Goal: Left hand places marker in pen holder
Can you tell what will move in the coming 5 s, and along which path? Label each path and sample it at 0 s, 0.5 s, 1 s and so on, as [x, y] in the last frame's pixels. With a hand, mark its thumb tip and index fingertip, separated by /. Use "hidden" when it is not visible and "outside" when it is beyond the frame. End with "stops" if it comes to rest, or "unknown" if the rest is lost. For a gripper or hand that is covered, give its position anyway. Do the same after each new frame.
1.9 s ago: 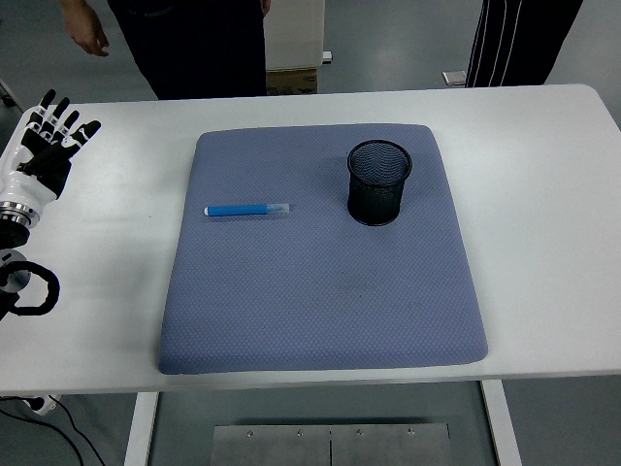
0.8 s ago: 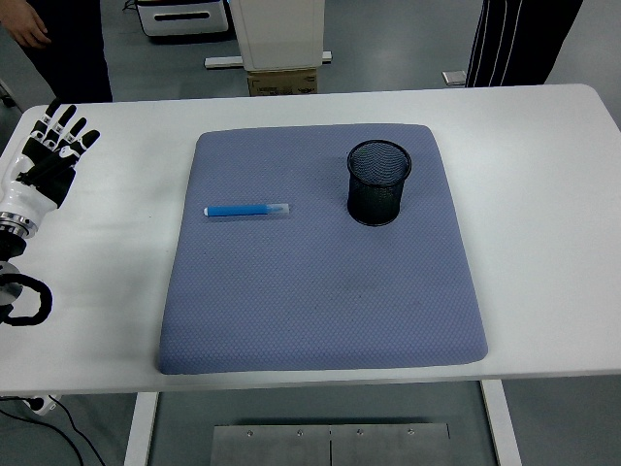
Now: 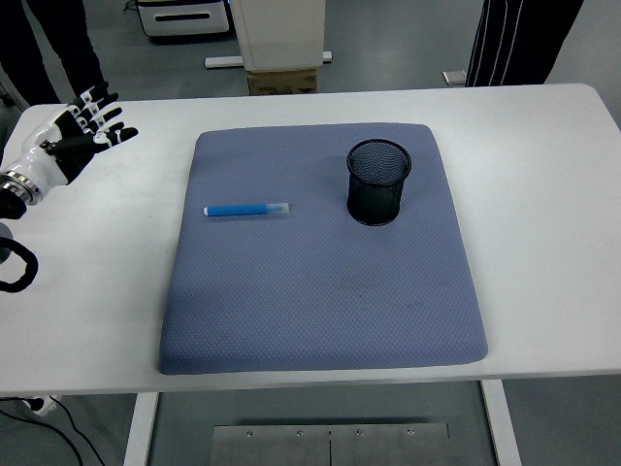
white and black robot hand: [137, 131]/[123, 124] [181, 150]/[177, 104] [216, 180]/[231, 110] [226, 211]/[266, 141] [229, 224]/[278, 160] [244, 238]/[295, 179] [237, 245]/[290, 190] [236, 248]/[289, 194] [242, 247]/[289, 204] [244, 245]/[286, 213] [247, 242]/[281, 221]

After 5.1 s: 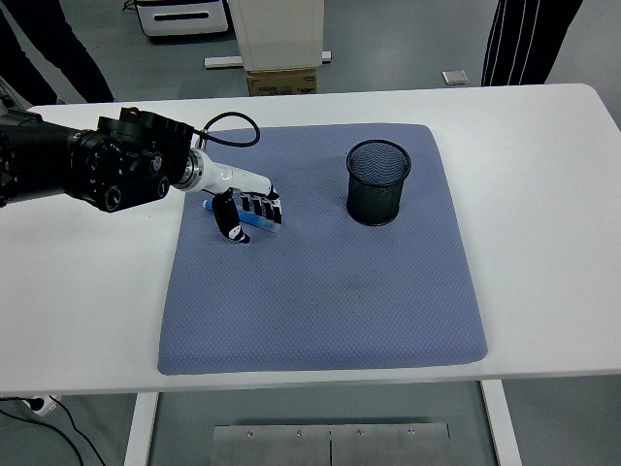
white and black robot hand: [248, 241]/[280, 223] [246, 239]/[274, 225] [248, 236]/[271, 227] [248, 234]/[267, 229] [250, 230]/[263, 232] [250, 230]/[263, 230] [248, 232]/[266, 226] [248, 232]/[266, 226] [248, 231]/[266, 227] [248, 227]/[265, 222] [249, 224]/[265, 220]

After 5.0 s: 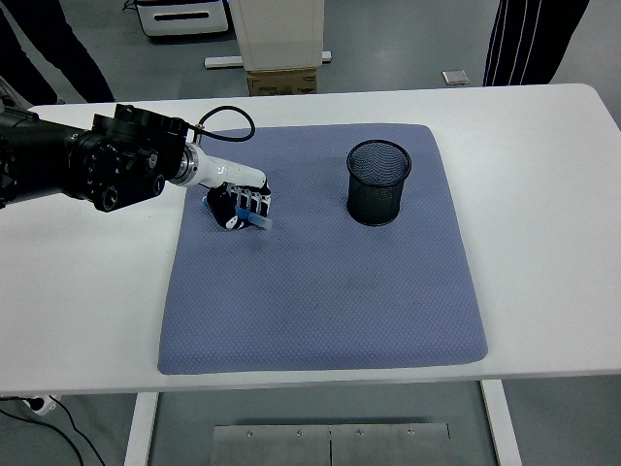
blue marker with clear cap: [238, 213] [239, 217] [238, 217] [236, 217] [244, 205] [270, 177] [303, 153] [354, 142] [395, 136] [412, 138] [410, 139]
white and black robot hand: [249, 223]/[265, 219] [248, 225]/[266, 224] [248, 227]/[265, 226] [245, 227]/[262, 226] [255, 214]/[270, 213] [282, 186]/[297, 182] [315, 161]/[331, 157] [366, 147]/[383, 141] [406, 141]/[419, 134] [424, 144]/[433, 136] [417, 144]/[430, 132]

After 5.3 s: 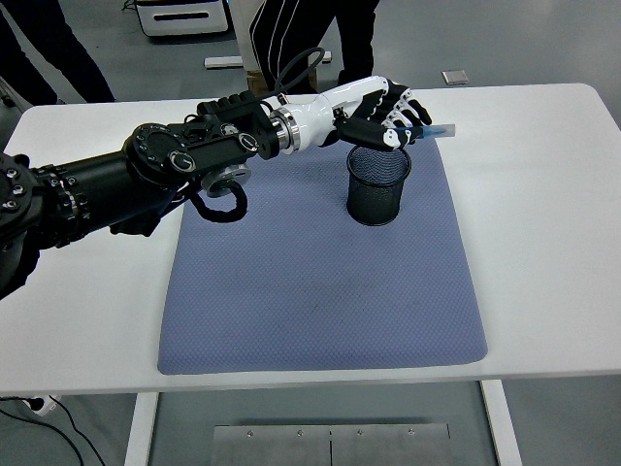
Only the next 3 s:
blue marker with clear cap: [411, 133] [402, 121] [397, 164] [390, 167] stops
white and black robot hand: [413, 139]/[430, 123] [405, 124]/[418, 109] [399, 125]/[416, 100] [408, 122]/[419, 72] [329, 104]/[322, 43] [233, 83]/[207, 14] [129, 106]/[95, 83]

